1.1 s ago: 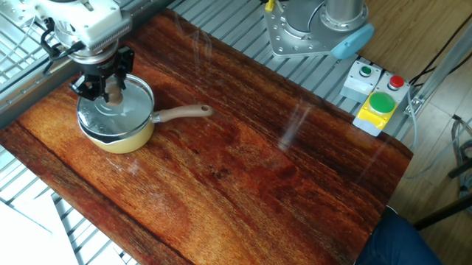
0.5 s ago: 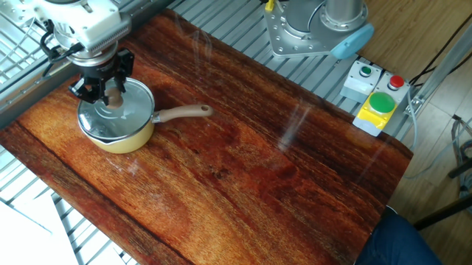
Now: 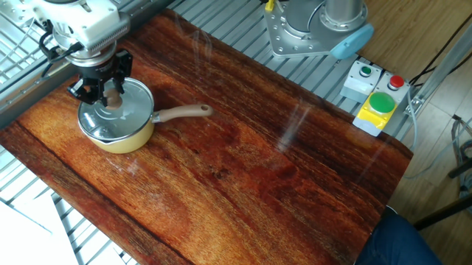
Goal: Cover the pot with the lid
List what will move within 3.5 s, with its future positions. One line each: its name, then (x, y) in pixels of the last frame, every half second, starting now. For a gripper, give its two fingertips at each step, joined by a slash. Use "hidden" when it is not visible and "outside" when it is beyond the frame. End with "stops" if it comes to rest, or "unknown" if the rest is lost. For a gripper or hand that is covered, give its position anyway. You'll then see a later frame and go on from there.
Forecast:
gripper: (112, 97)/(112, 97) (110, 97)/(109, 97) (110, 98)/(106, 101) (118, 95)/(101, 108) (123, 93)/(105, 109) (141, 94)/(125, 107) (156, 104)/(155, 104) (161, 92)/(161, 91)

